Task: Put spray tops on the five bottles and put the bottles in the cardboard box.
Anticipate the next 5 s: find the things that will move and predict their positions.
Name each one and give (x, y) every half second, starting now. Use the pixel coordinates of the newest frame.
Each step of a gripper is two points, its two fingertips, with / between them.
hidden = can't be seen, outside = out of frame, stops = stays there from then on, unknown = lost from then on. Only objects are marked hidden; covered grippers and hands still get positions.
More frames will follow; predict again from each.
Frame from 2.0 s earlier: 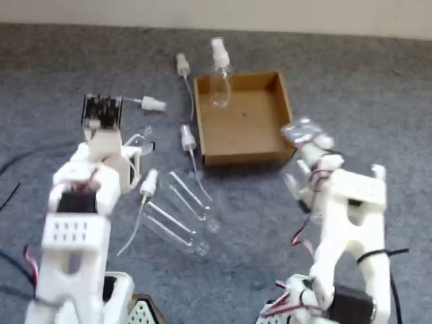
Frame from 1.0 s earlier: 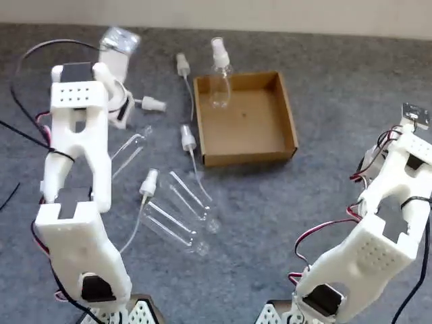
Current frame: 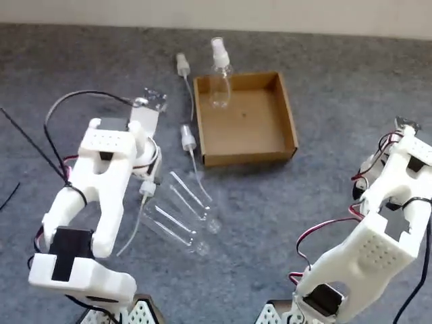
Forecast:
clear plastic bottle: (378, 191) (379, 190) (379, 188) (379, 188) (379, 189) (379, 190) (370, 191) (360, 191) (354, 189) stops
white spray top with tube: (141, 205) (139, 204) (137, 203) (135, 203) (135, 203) (134, 204) (134, 204) (134, 199) (137, 194) (139, 199) (140, 201)
left gripper: (134, 176)/(158, 184) (135, 179)/(155, 186) (137, 182)/(151, 189) (137, 184)/(149, 190) (136, 184)/(148, 190) (135, 184)/(147, 190) (135, 184)/(147, 190) (135, 180)/(148, 185) (137, 175)/(150, 181) (140, 181)/(152, 186) (142, 183)/(154, 189)
right gripper: (358, 196)/(393, 207) (364, 197)/(392, 196) (370, 198)/(391, 185) (374, 200)/(390, 181) (378, 202)/(389, 181) (383, 203)/(387, 180) (373, 204)/(379, 181) (357, 201)/(371, 183) (343, 198)/(370, 187) (341, 199)/(375, 192) (338, 196)/(374, 191)

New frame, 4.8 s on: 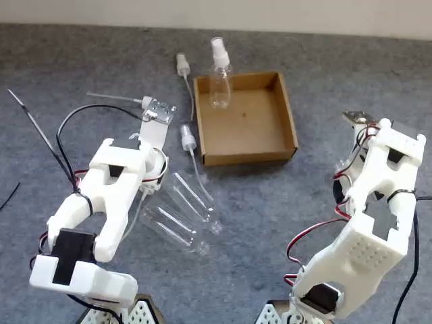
clear plastic bottle: (354, 190) (353, 189) (353, 189) (354, 188) (355, 178) (360, 156) (269, 133) (234, 149) (222, 168) (228, 171) (229, 170)
white spray top with tube: (140, 201) (140, 201) (140, 201) (140, 201) (140, 191) (139, 165) (114, 122) (156, 105) (210, 94) (239, 88) (239, 79)
left gripper: (142, 184)/(154, 189) (142, 183)/(154, 188) (142, 183)/(154, 188) (142, 183)/(154, 188) (141, 173)/(154, 178) (140, 147)/(154, 153) (106, 78)/(127, 82) (146, 57)/(172, 61) (203, 49)/(230, 54) (238, 47)/(263, 54) (236, 37)/(263, 44)
right gripper: (340, 200)/(378, 195) (335, 190)/(369, 185) (335, 186)/(367, 183) (338, 191)/(369, 186) (340, 184)/(370, 178) (344, 153)/(372, 152) (254, 133)/(282, 127) (218, 149)/(248, 141) (202, 167)/(234, 155) stops

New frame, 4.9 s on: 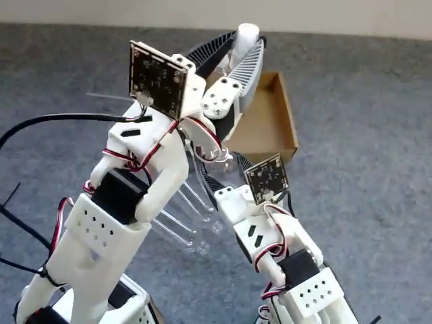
clear plastic bottle: (228, 170) (231, 170) (233, 169) (233, 169) (232, 169) (233, 169) (234, 169) (222, 157) (205, 143) (188, 128) (195, 140)
white spray top with tube: (239, 76) (239, 94) (239, 112) (236, 130) (232, 148) (232, 152) (234, 151) (220, 136) (202, 117) (184, 98) (192, 112)
left gripper: (236, 32)/(263, 39) (236, 55)/(261, 61) (234, 76)/(258, 83) (227, 92)/(254, 101) (220, 108)/(250, 119) (211, 105)/(226, 110) (217, 123)/(229, 127) (204, 134)/(220, 141) (187, 143)/(207, 154) (169, 151)/(194, 167) (172, 152)/(199, 169)
right gripper: (203, 166)/(236, 153) (208, 171)/(239, 152) (212, 174)/(242, 151) (212, 172)/(243, 151) (212, 170)/(245, 151) (211, 167)/(245, 151) (213, 170)/(246, 151) (203, 159)/(233, 141) (188, 144)/(218, 130) (174, 129)/(203, 119) (179, 137)/(208, 128)

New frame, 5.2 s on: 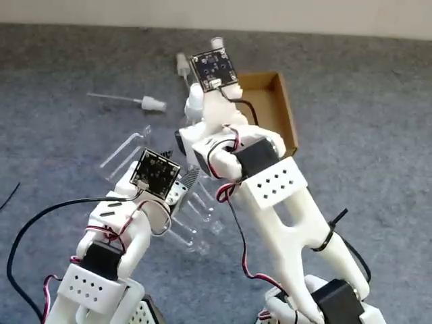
clear plastic bottle: (198, 142) (253, 99) (255, 93) (257, 89) (258, 90) (260, 91) (261, 91) (261, 91) (261, 91) hidden (261, 91)
white spray top with tube: (196, 115) (255, 76) (259, 70) (261, 67) (262, 69) hidden hidden hidden (265, 72) hidden (265, 72)
left gripper: (171, 152)/(199, 168) (166, 152)/(196, 163) (157, 152)/(188, 162) (150, 151)/(182, 161) (150, 151)/(182, 161) (150, 151)/(182, 161) (150, 151)/(182, 161) (128, 143)/(159, 148) (79, 146)/(108, 146) (18, 169)/(44, 163) (0, 181)/(24, 173)
right gripper: (181, 138)/(211, 129) (240, 101)/(268, 94) (243, 97)/(269, 91) (246, 93)/(271, 89) (246, 93)/(272, 89) (244, 94)/(276, 88) (243, 89)/(278, 83) (258, 71)/(293, 67) (243, 74)/(277, 68) (189, 131)/(219, 118) (174, 198)/(198, 178)

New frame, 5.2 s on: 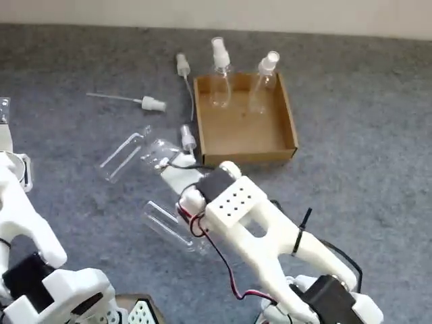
clear plastic bottle: (194, 202) (194, 202) (194, 211) (229, 194) (336, 219) (379, 218) hidden hidden (391, 212) stops
white spray top with tube: (193, 156) (193, 156) (195, 155) (195, 156) (194, 157) (194, 157) (194, 157) (194, 157) (194, 157) (198, 160) (183, 171)
left gripper: (0, 181)/(24, 173) (0, 181)/(24, 173) (0, 181)/(24, 173) (0, 181)/(24, 173) (30, 169)/(56, 165) (99, 146)/(125, 148) (138, 136)/(163, 135) (150, 137)/(173, 134) (161, 139)/(183, 133) (175, 142)/(188, 136) (170, 146)/(183, 142)
right gripper: (182, 213)/(205, 192) (186, 219)/(207, 198) (189, 218)/(204, 203) (223, 204)/(240, 188) (328, 214)/(349, 217) (369, 207)/(390, 217) (364, 203)/(389, 214) (356, 206)/(389, 214) (373, 192)/(398, 206) (377, 184)/(404, 200) (382, 184)/(410, 191)

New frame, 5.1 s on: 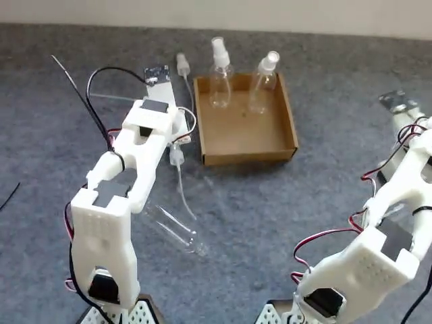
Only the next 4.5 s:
clear plastic bottle: (389, 213) (385, 217) (376, 215) (375, 214) (376, 213) (374, 213) (372, 212) (371, 211) (368, 206) (365, 195)
white spray top with tube: (180, 173) (152, 158) (133, 144) (130, 144) (131, 146) (123, 186) (119, 203) (119, 207) (117, 203) (116, 194)
left gripper: (169, 146)/(182, 144) (142, 133)/(156, 131) (123, 119)/(138, 118) (122, 125)/(137, 127) (124, 136)/(141, 142) (119, 172)/(137, 181) (118, 187)/(135, 196) (118, 190)/(134, 199) (116, 187)/(132, 195) (115, 181)/(130, 188)
right gripper: (383, 184)/(411, 189) (399, 216)/(401, 198) (387, 225)/(388, 203) (372, 218)/(387, 209) (358, 207)/(389, 217) (353, 207)/(385, 212) (351, 205)/(383, 209) (350, 204)/(382, 208) (345, 198)/(378, 202) (344, 188)/(377, 193)

